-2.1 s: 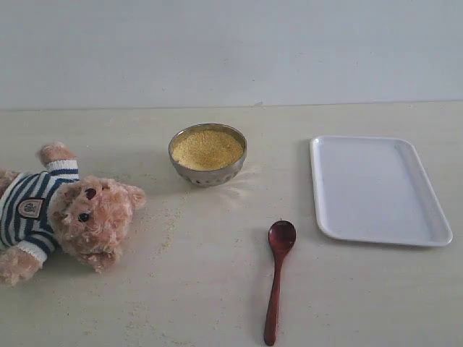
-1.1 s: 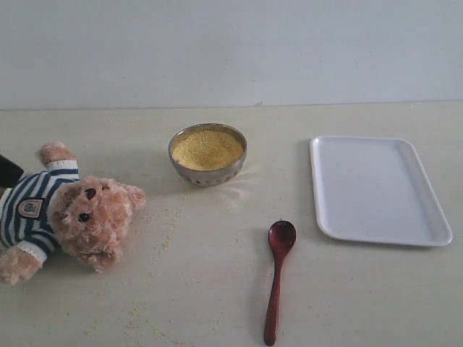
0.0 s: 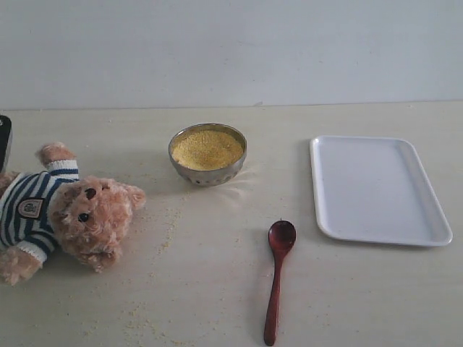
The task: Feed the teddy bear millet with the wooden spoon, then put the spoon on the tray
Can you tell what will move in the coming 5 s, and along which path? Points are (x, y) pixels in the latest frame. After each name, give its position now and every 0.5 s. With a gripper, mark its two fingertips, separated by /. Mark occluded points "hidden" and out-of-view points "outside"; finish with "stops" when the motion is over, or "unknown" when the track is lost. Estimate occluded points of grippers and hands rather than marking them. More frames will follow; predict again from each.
teddy bear in striped sweater: (56, 215) (56, 215) (56, 215) (56, 215) (56, 215) (57, 218) (66, 205) (80, 179) (67, 145) (53, 171) (49, 149)
robot's left gripper: outside (22, 128)/(36, 167) (28, 168)/(34, 178) (24, 159)/(34, 177) (31, 158)/(38, 198) (38, 202)/(32, 241) (36, 216)/(39, 234) (74, 191)/(94, 188) (61, 165)/(88, 145) (27, 181)/(54, 159) (36, 160)/(59, 137)

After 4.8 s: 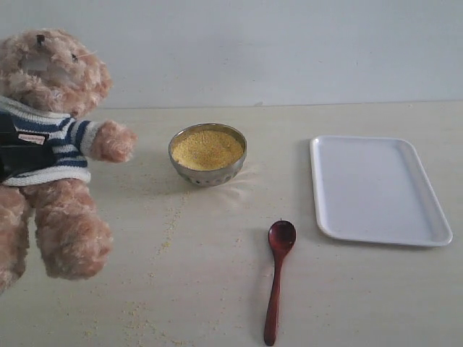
teddy bear in striped sweater: (49, 156) (48, 139) (49, 141) stops
robot's left gripper: (35, 175)/(60, 152) (37, 155)/(59, 134) (41, 158)/(63, 137) (41, 158)/(63, 137) (38, 156)/(63, 140) stops
robot's right gripper: outside outside outside outside (434, 161)/(435, 161) (323, 249)/(325, 249) (273, 266)/(278, 265) (263, 263)/(299, 256) (261, 271)/(297, 260) (261, 295)/(298, 282) (262, 320)/(299, 306)

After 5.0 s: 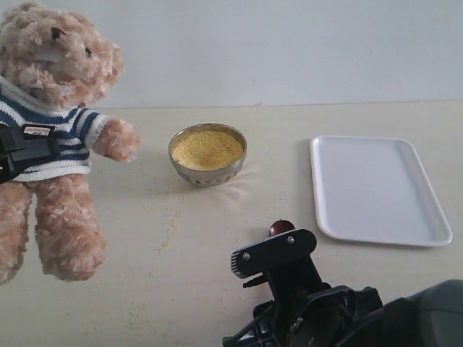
teddy bear in striped sweater: (50, 143) (54, 142) (55, 142) (55, 142) (54, 142) (50, 144) (46, 146) (38, 147) stops
dark red wooden spoon: (277, 276) (277, 276) (278, 276) (279, 244) (280, 190) (279, 138) (278, 87) (244, 120) hidden hidden hidden
robot's left gripper: (36, 155)/(63, 142) (39, 154)/(65, 141) (44, 153)/(69, 140) (44, 153)/(69, 140) (44, 153)/(69, 140) (44, 153)/(69, 140) (26, 157)/(54, 143) (5, 161)/(36, 148) stops
robot's right gripper: (262, 320)/(299, 306) (268, 316)/(304, 305) (278, 311)/(291, 308) (273, 291)/(286, 287) (300, 230)/(314, 222) (342, 124)/(356, 114) (301, 104)/(309, 93) (261, 118)/(260, 105) (251, 133)/(250, 122) (244, 149)/(243, 138) (240, 161)/(239, 150)

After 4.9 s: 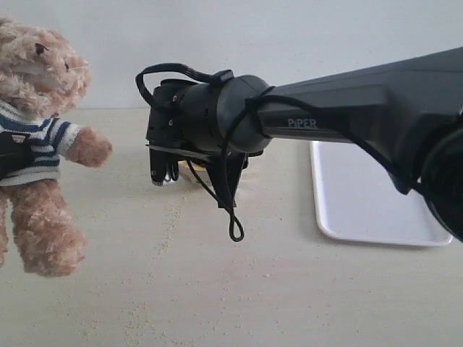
teddy bear in striped sweater: (36, 147) (36, 147) (36, 147) (36, 147) (36, 147) (36, 147) (36, 147) (36, 148) (39, 158) (61, 195) (71, 196)
dark red wooden spoon: hidden (221, 151) (238, 156) (229, 138) (238, 145) (233, 155) (230, 161) (227, 162) (229, 140) (236, 128) (205, 112)
robot's left gripper: (5, 161)/(36, 148) (5, 161)/(36, 148) (5, 161)/(36, 148) (5, 161)/(36, 148) (5, 161)/(36, 148) (5, 161)/(36, 148) (5, 161)/(36, 148) (5, 161)/(36, 148) (5, 161)/(36, 148) (45, 200)/(72, 185) (89, 246)/(111, 224)
robot's right gripper: (240, 161)/(239, 150) (239, 156)/(240, 145) (254, 166)/(257, 156) (246, 146)/(249, 136) (256, 152)/(258, 141) (251, 166)/(253, 156) (247, 171)/(250, 161) (241, 176)/(246, 166) (247, 158)/(253, 149) (251, 142)/(259, 133) (245, 117)/(254, 107)

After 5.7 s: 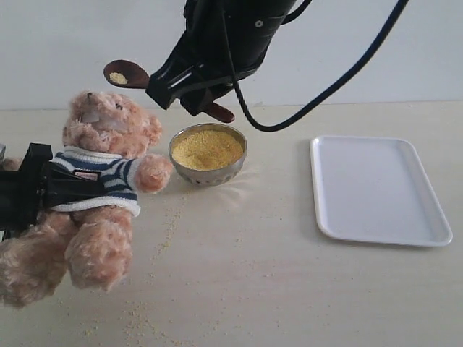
teddy bear in striped sweater: (85, 197) (85, 195) (85, 194) (85, 193) (85, 193) (85, 192) (85, 192) (77, 188) (52, 177) (51, 180) (51, 184)
dark red wooden spoon: (163, 90) (149, 92) (138, 93) (139, 94) (140, 95) hidden hidden (202, 65) (264, 124) (250, 133) (242, 124)
robot's left gripper: (99, 216)/(112, 190) (101, 211)/(112, 184) (101, 210)/(113, 184) (102, 209)/(113, 183) (103, 208)/(114, 182) (105, 207)/(115, 181) (105, 207)/(115, 181) (88, 202)/(99, 176) (62, 197)/(71, 171) (58, 200)/(69, 174) (58, 204)/(70, 178)
robot's right gripper: (187, 109)/(198, 101) (155, 125)/(163, 113) (168, 116)/(174, 103) (173, 113)/(177, 99) (171, 105)/(172, 91) (163, 91)/(161, 76) (179, 87)/(180, 71) (218, 82)/(222, 65) (282, 132)/(287, 121) (267, 140)/(269, 130) (259, 132)/(262, 121)

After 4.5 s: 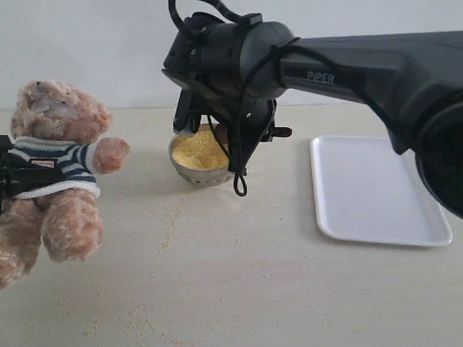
teddy bear in striped sweater: (51, 180) (51, 184) (51, 184) (51, 186) (51, 186) (51, 186) (50, 187) stops
dark red wooden spoon: (250, 133) (242, 124) (234, 125) (239, 134) (237, 151) (232, 160) (230, 157) (232, 153) (239, 148) (243, 146) (244, 131)
robot's left gripper: (58, 200)/(69, 174) (58, 204)/(70, 178) (58, 204)/(70, 179) (58, 204)/(70, 180) (58, 204)/(70, 180) (58, 204)/(70, 180) (56, 206)/(69, 182) stops
robot's right gripper: (267, 140)/(269, 130) (259, 132)/(262, 121) (251, 133)/(253, 123) (256, 142)/(259, 132) (257, 159)/(260, 150) (252, 167)/(255, 157) (244, 167)/(248, 158) (246, 163)/(251, 154) (257, 156)/(261, 146) (259, 157)/(264, 148) (259, 144)/(265, 135)

